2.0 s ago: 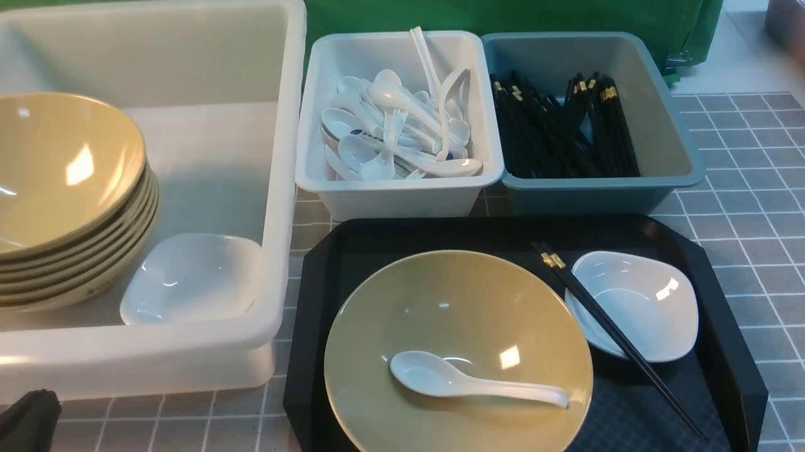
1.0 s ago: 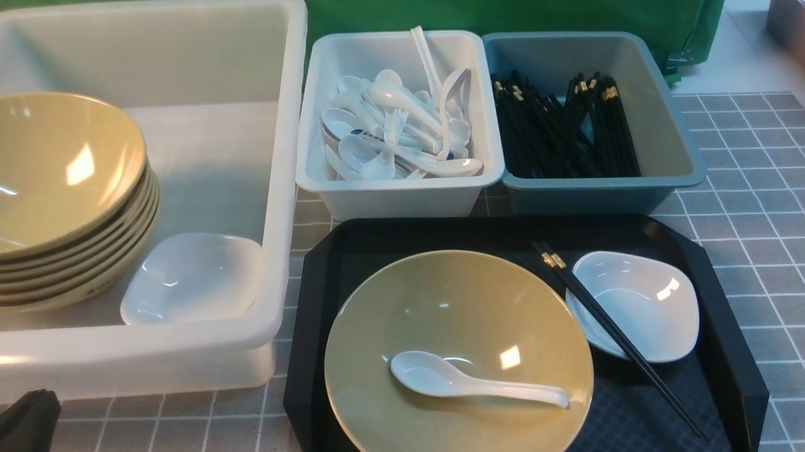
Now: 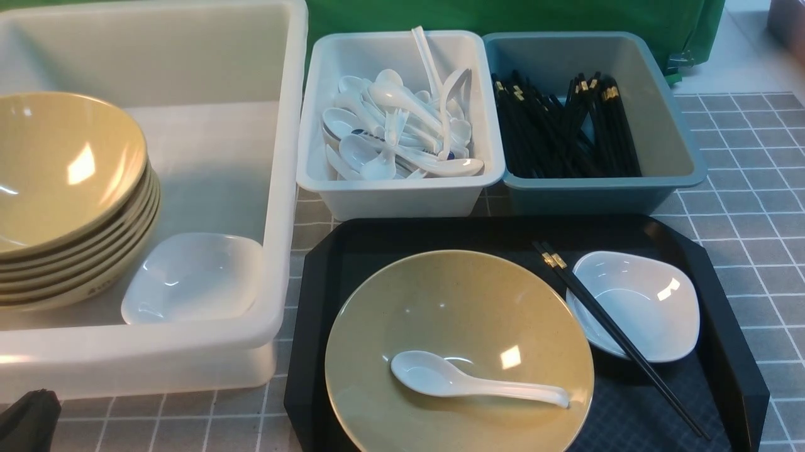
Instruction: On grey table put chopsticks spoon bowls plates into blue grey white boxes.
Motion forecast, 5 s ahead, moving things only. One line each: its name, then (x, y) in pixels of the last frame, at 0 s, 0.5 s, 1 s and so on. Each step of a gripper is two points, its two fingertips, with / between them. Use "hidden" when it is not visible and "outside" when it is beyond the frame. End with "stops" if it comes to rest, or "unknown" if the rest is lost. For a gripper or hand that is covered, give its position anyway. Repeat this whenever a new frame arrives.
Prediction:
black chopsticks with gold bands: (621, 340) (621, 340) (621, 340) (621, 340) (621, 340) (621, 340) (623, 341) (626, 341) (645, 330) (647, 149) (596, 37)
robot's left gripper: (44, 406)/(44, 406) (51, 404)/(51, 404) (84, 372)/(84, 372) (72, 336)/(72, 336) (21, 300)/(21, 300) (310, 259)/(310, 259) (407, 288)/(407, 288) (422, 267)/(422, 267) (425, 263)/(425, 263) (455, 173)/(455, 173) outside
robot's right gripper: outside outside outside outside outside (667, 297)/(676, 289) (599, 308)/(634, 285) (587, 325)/(621, 304) (605, 322)/(616, 315) (615, 131)/(628, 125) (570, 4)/(583, 4)

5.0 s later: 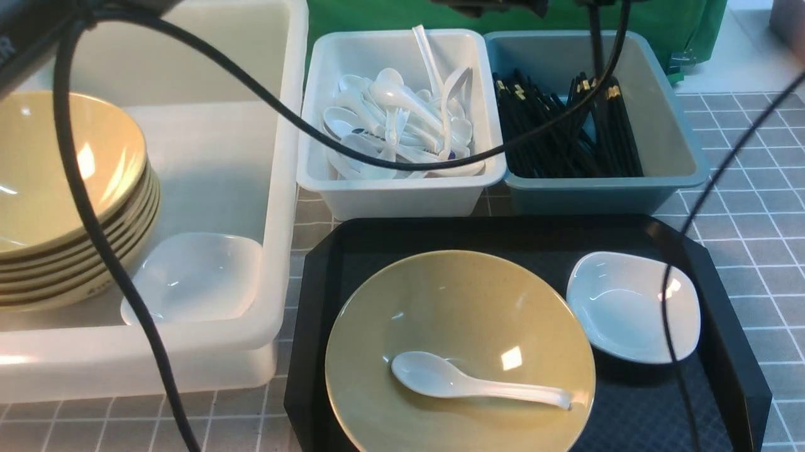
black chopsticks with gold bands: (596, 31) (599, 118) (566, 128) stops
white soup spoon: (470, 380) (470, 380) (470, 380) (470, 380) (470, 380) (436, 206) (409, 128) (404, 124) (404, 124) (404, 124) hidden
large tan bowl: (459, 358) (459, 358) (459, 358) (459, 358) (459, 358) (459, 358) (459, 358) (459, 358) (459, 358) (485, 354) (328, 138)
robot's left gripper: outside (435, 56)/(435, 56) (278, 191)/(278, 191) (222, 336)/(222, 336) (277, 283)/(277, 283) (171, 141)/(171, 141) (286, 128)/(287, 128) (324, 126)/(358, 140) (377, 236)/(413, 265) (412, 301)/(417, 304) (229, 81)/(231, 81)
robot's right gripper: (572, 3)/(585, 2) (573, 98)/(613, 94) (550, 91)/(592, 64) (496, 389)/(502, 331) (497, 423)/(499, 381) (441, 240)/(445, 226) (406, 75)/(424, 65) outside outside (624, 126)/(646, 105) (529, 138)/(532, 133)

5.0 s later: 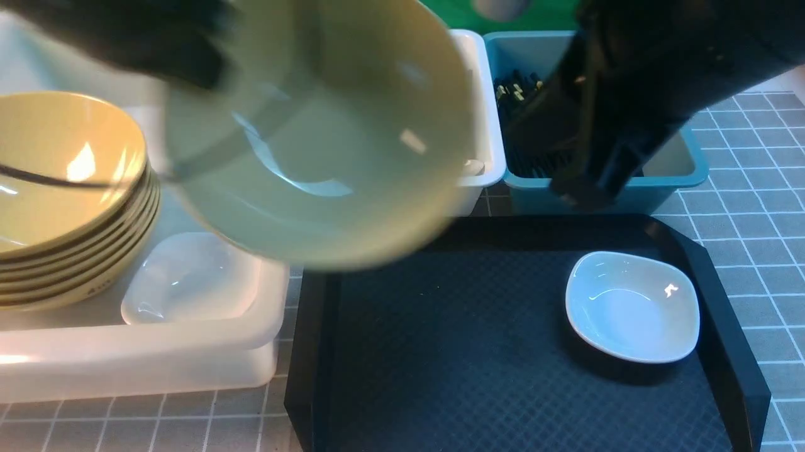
large tan bowl: (317, 123) (29, 102) (28, 161) stops
small white square dish: (631, 306) (631, 306) (631, 306) (631, 306) (631, 306) (631, 306) (638, 314) (396, 194) (183, 199) (190, 258) (192, 275)
robot's left gripper: (199, 68)/(201, 68) outside outside outside/(24, 29) (488, 211)/(535, 230) (584, 269)/(626, 290) (595, 279)/(603, 283) (341, 71)/(342, 71) (108, 175)/(110, 175) (145, 213)/(168, 222) (11, 105)/(54, 116)
robot's right gripper: (518, 138)/(520, 134) (498, 137)/(500, 132) (497, 134)/(499, 129) (553, 109)/(555, 105) (762, 208)/(765, 204) outside outside (691, 247)/(694, 242) (568, 253)/(571, 248) (565, 252)/(568, 247) (577, 245)/(579, 240)

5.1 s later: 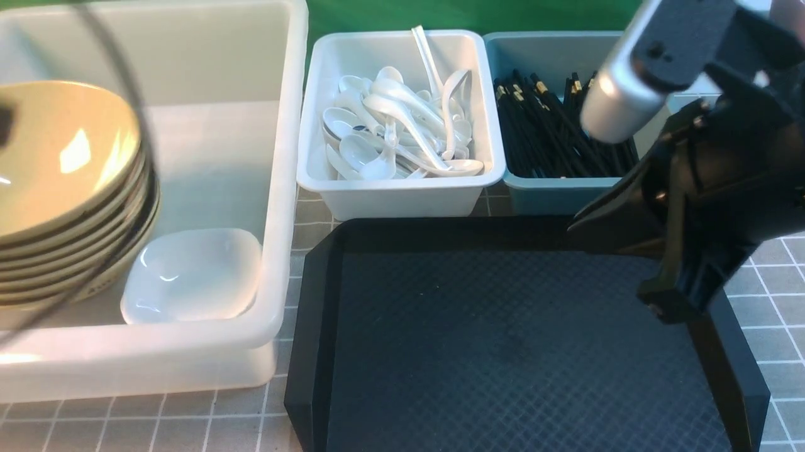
robot's left gripper: outside outside outside outside outside outside outside outside (13, 362)/(14, 362) (39, 405)/(40, 405) (31, 405)/(32, 405)
robot's right gripper: (583, 238)/(586, 233) (721, 177)/(725, 171) outside outside outside outside outside stops

